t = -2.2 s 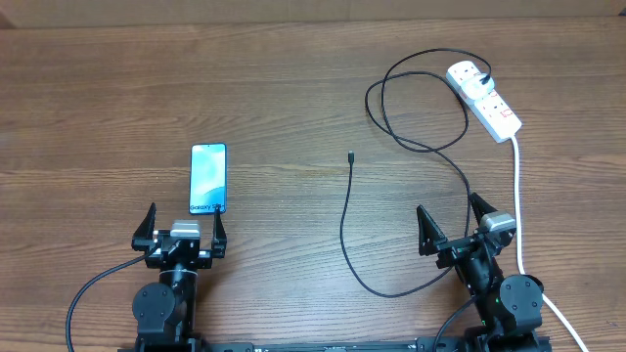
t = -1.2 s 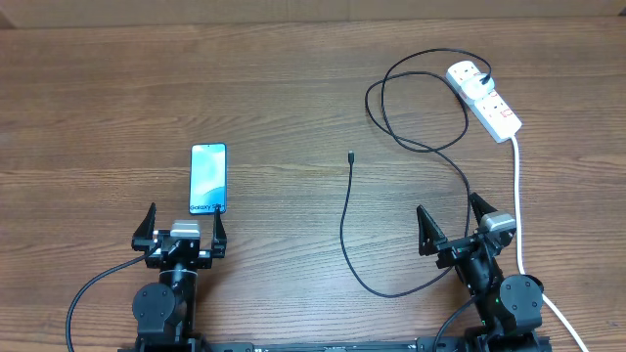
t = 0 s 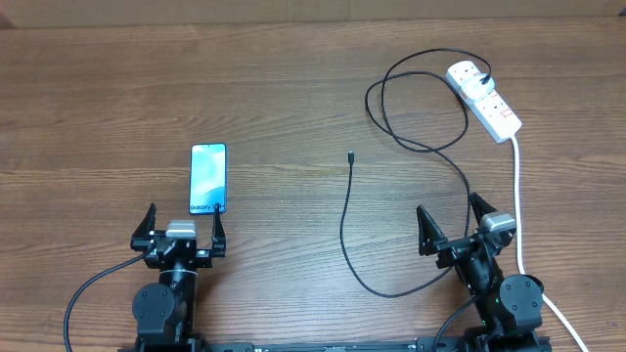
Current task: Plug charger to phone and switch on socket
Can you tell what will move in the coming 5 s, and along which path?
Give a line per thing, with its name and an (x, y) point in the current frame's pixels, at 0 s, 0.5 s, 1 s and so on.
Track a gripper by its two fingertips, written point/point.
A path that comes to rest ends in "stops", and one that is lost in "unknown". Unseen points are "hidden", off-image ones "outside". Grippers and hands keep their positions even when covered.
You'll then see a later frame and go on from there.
robot's left gripper: (156, 206)/(211, 206) (147, 206)/(206, 206) (146, 202)/(205, 203) (152, 199)/(210, 202) (169, 169)/(222, 174) (187, 187)/(230, 183) (187, 182)/(231, 179) (193, 179)/(230, 178) (196, 183)/(228, 180) (195, 187)/(231, 181) (198, 186)/(226, 182)

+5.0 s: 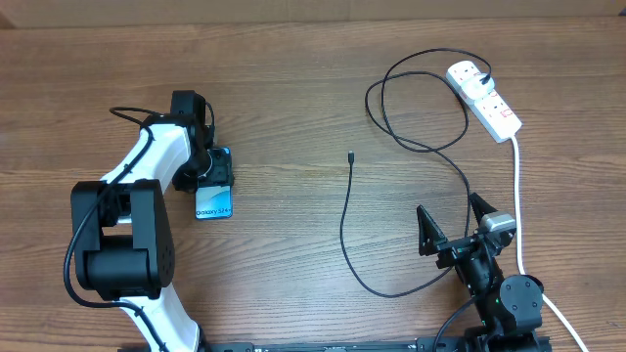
blue-screen Galaxy phone: (213, 183) (216, 180) (222, 179) (226, 167) (226, 159) (241, 156) (266, 152) (281, 146) (271, 148) (259, 159) (269, 166)
robot's left gripper: (198, 186)/(226, 182) (200, 184)/(228, 179) (208, 180)/(234, 171) (215, 180)/(241, 168) (208, 153)/(234, 140) (236, 172)/(259, 151) (264, 165)/(279, 138) (275, 157)/(285, 124) (267, 164)/(278, 133) (245, 177)/(260, 150) (261, 182)/(277, 155)
robot's right gripper: (423, 207)/(471, 195) (423, 207)/(471, 195) (423, 207)/(471, 195) (423, 207)/(471, 195) (424, 205)/(473, 193) (417, 210)/(463, 196) (408, 204)/(450, 197) (379, 195)/(413, 192) (365, 187)/(398, 191) (321, 172)/(346, 175) (277, 176)/(298, 180)

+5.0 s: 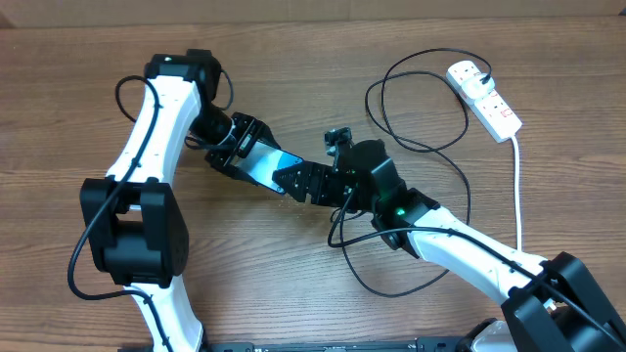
blue-screen Galaxy phone: (268, 165) (278, 177) (293, 183) (331, 158) (361, 147) (377, 139) (389, 141) (416, 145) (419, 139) (396, 122) (363, 111)
robot's left gripper: (259, 181)/(275, 154) (282, 186)/(301, 161) (295, 168)/(295, 168) (265, 158)/(265, 157) (257, 155)/(270, 148) (272, 153)/(304, 132) (277, 151)/(308, 126) (288, 151)/(317, 124) (308, 144)/(331, 114) (330, 131)/(345, 101) (338, 121)/(348, 96)
robot's right gripper: (277, 176)/(298, 179) (287, 172)/(300, 175) (295, 183)/(295, 183) (339, 159)/(339, 159) (371, 149)/(371, 149) (388, 142)/(388, 142) (397, 144)/(397, 144) (430, 151)/(430, 151) (424, 141)/(424, 141) (413, 121)/(413, 121) (351, 118)/(352, 118)

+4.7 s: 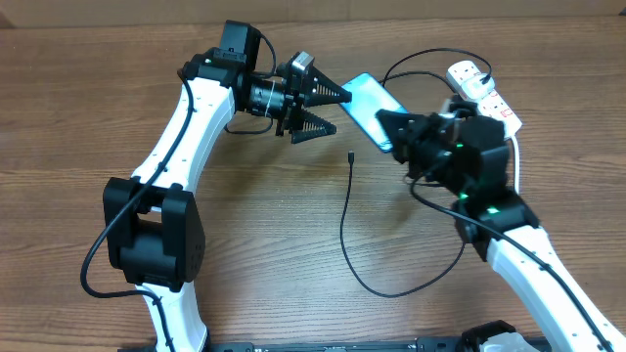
blue-screen Galaxy phone: (377, 112) (351, 109) (353, 102) (361, 94) (362, 89) (352, 81) (321, 72) (280, 87) (240, 101) (230, 104) (239, 99)
robot's left gripper: (336, 127)/(348, 98) (339, 115)/(345, 100) (353, 95)/(356, 89) (360, 85)/(360, 83) (362, 77)/(362, 77) (348, 63)/(348, 63) (312, 51)/(312, 50) (277, 68)/(277, 67) (237, 102)/(237, 101) (240, 82)/(240, 82) (248, 83)/(248, 83)
robot's right gripper: (377, 117)/(377, 117) (344, 117)/(344, 117) (353, 108)/(353, 108) (357, 104)/(357, 104) (359, 100)/(359, 100) (324, 118)/(325, 127) (336, 134)/(345, 145) (353, 162)/(371, 166) (353, 162)/(364, 162) (350, 171)/(357, 171) (350, 164)/(357, 164)

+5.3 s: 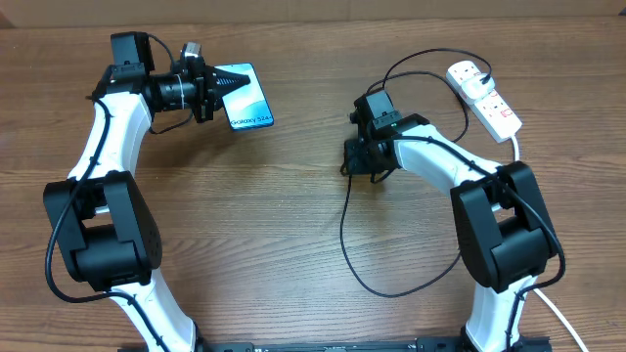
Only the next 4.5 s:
blue-screen Galaxy phone: (245, 97) (245, 97) (246, 97) (250, 98) (254, 99) stops
black charger cable plug: hidden hidden hidden hidden hidden (275, 159) (269, 157) (263, 155) (264, 150) (266, 145)
robot's left gripper: (248, 83)/(248, 83) (248, 83)/(248, 83) (249, 84)/(249, 83) (250, 83)/(250, 83) (253, 83)/(254, 83) (265, 85)/(265, 85) (265, 84)/(265, 84) stops
robot's right gripper: (351, 164)/(358, 164) (358, 165)/(358, 165) (368, 165)/(368, 165) (328, 162)/(328, 162) (291, 182)/(291, 182) (278, 169)/(278, 169) (268, 163)/(268, 163) (266, 165)/(266, 165) (269, 156)/(269, 156) (269, 155)/(269, 155)

